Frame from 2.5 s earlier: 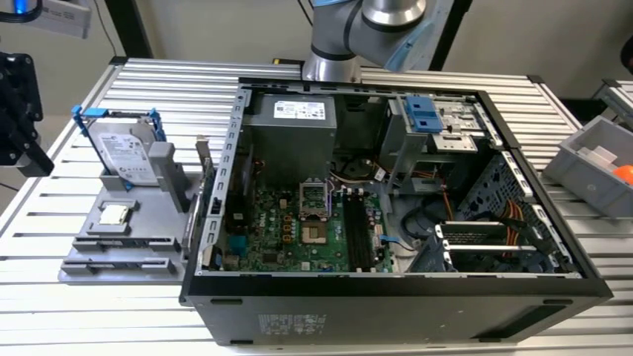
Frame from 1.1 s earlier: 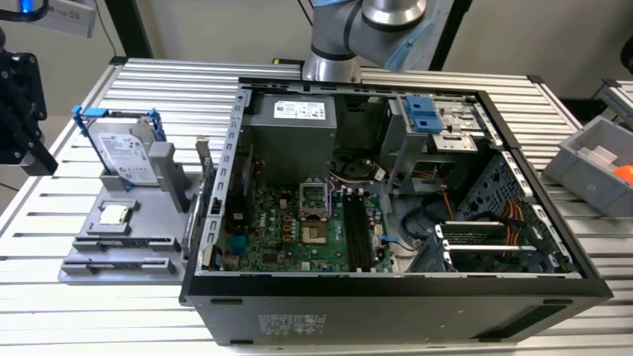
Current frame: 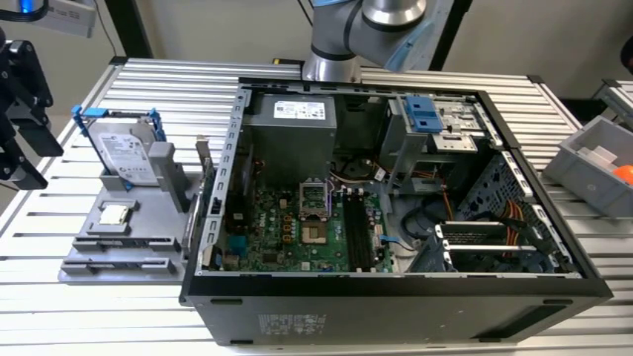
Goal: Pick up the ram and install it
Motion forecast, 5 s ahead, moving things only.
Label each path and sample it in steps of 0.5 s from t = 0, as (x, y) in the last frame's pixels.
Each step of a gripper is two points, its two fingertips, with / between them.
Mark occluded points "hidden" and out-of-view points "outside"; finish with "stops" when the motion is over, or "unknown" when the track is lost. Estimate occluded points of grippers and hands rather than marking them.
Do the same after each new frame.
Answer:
gripper: (52, 131)/(16, 200) (52, 131)/(16, 200) (53, 132)/(17, 201) (54, 134)/(19, 203) (55, 135)/(20, 204) (57, 137)/(22, 205) (58, 139)/(24, 207) (59, 141)/(26, 209) (61, 143)/(27, 212) (63, 145)/(30, 213) (64, 147)/(31, 215)

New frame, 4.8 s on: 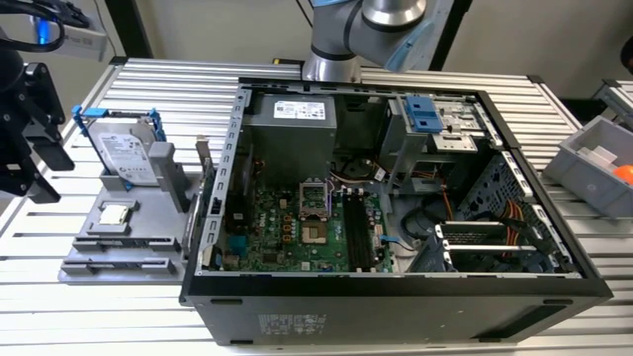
gripper: (64, 146)/(31, 214) (65, 149)/(32, 217) (65, 152)/(32, 219) (66, 153)/(33, 220) (67, 153)/(34, 221) (67, 154)/(34, 222) (68, 156)/(35, 223) (69, 157)/(37, 224) (70, 159)/(39, 226) stops

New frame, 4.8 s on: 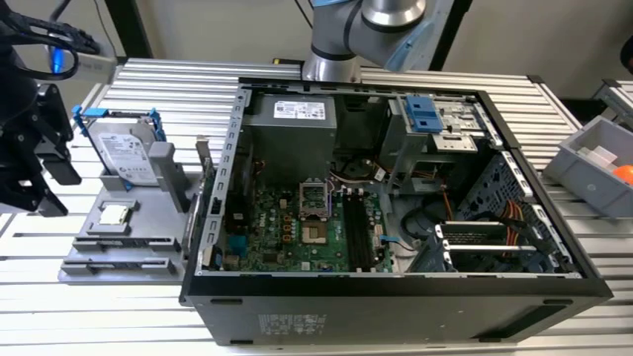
gripper: (72, 162)/(40, 228) (72, 163)/(41, 230) (73, 165)/(43, 232) (75, 168)/(45, 234) (76, 170)/(46, 235) (77, 172)/(48, 237) (78, 174)/(50, 239) (80, 176)/(52, 241) (81, 178)/(54, 243) stops

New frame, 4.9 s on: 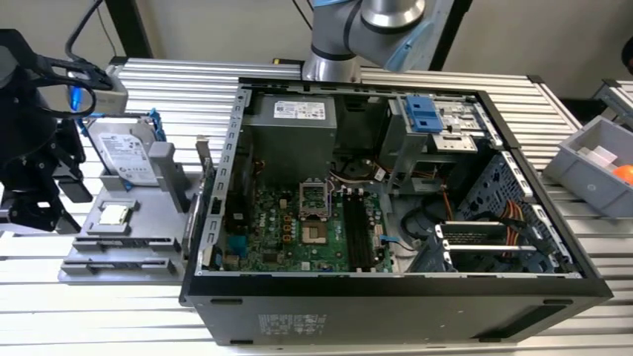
gripper: (84, 181)/(57, 246) (84, 182)/(58, 247) (85, 182)/(58, 247) (85, 183)/(59, 248) (86, 185)/(60, 249) (87, 186)/(62, 250) (88, 187)/(63, 251) (90, 189)/(64, 252) (91, 190)/(66, 254) stops

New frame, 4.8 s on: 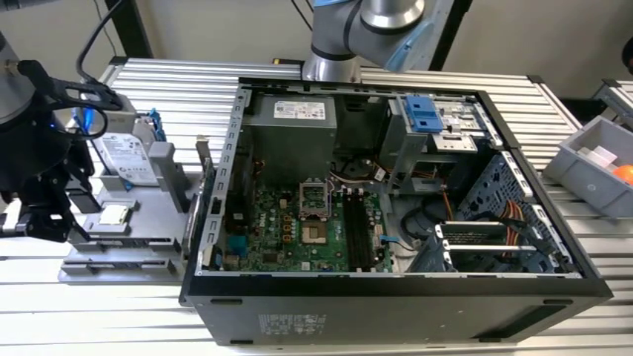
gripper: (92, 192)/(68, 255) (93, 194)/(69, 257) (94, 195)/(70, 258) (95, 196)/(71, 259) (95, 198)/(71, 261) (96, 200)/(72, 262) (97, 201)/(73, 263) (97, 203)/(73, 265) (97, 204)/(74, 267) stops

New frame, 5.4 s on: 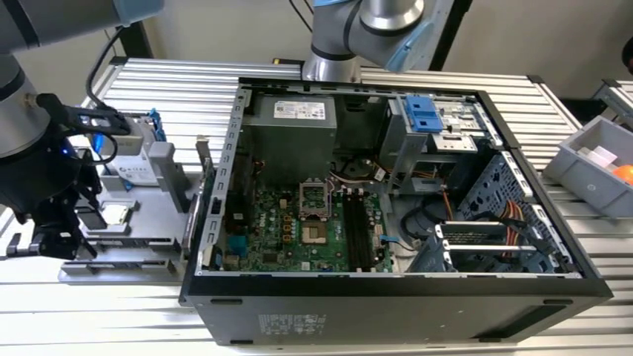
gripper: (99, 209)/(76, 271) (100, 211)/(77, 273) (101, 212)/(78, 274) (103, 213)/(80, 275) (106, 213)/(83, 274) (108, 214)/(86, 274) (109, 216)/(87, 276) (111, 217)/(89, 277) stops

